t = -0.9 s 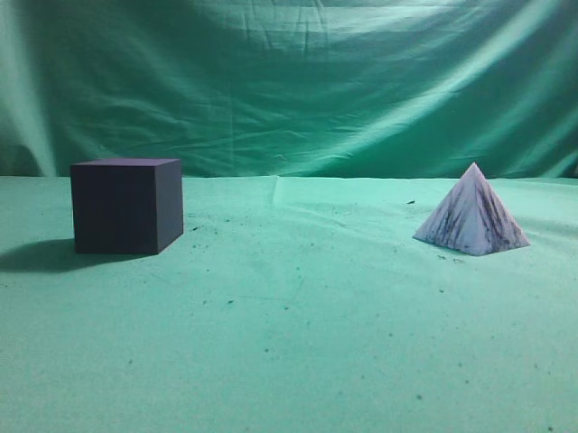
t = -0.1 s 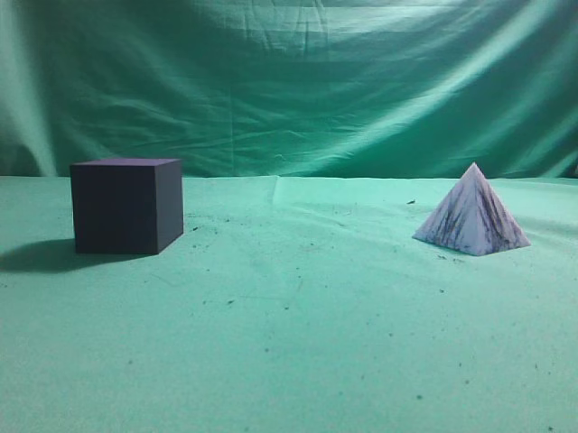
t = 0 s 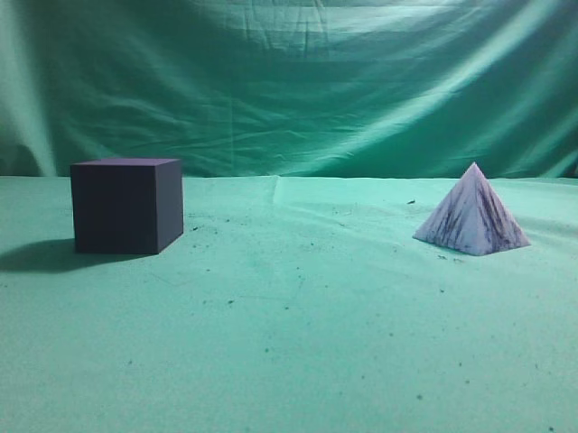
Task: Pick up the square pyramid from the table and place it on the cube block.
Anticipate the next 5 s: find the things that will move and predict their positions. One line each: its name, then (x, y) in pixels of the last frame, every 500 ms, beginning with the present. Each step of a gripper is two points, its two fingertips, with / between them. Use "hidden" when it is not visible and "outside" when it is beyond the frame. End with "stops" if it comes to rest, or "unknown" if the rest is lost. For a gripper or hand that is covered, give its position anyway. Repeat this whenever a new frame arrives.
marbled white square pyramid: (472, 215) (472, 215) (472, 215) (472, 215) (472, 215) (459, 214) (447, 213) (342, 66) (231, 53) (130, 127) (130, 127)
black two-finger gripper: outside outside outside (490, 98)/(560, 106) (437, 186)/(534, 178) (421, 243)/(504, 229) (426, 249)/(491, 237) (316, 83)/(385, 78) (203, 71)/(275, 65) (104, 158)/(178, 145) (68, 131)/(191, 121)

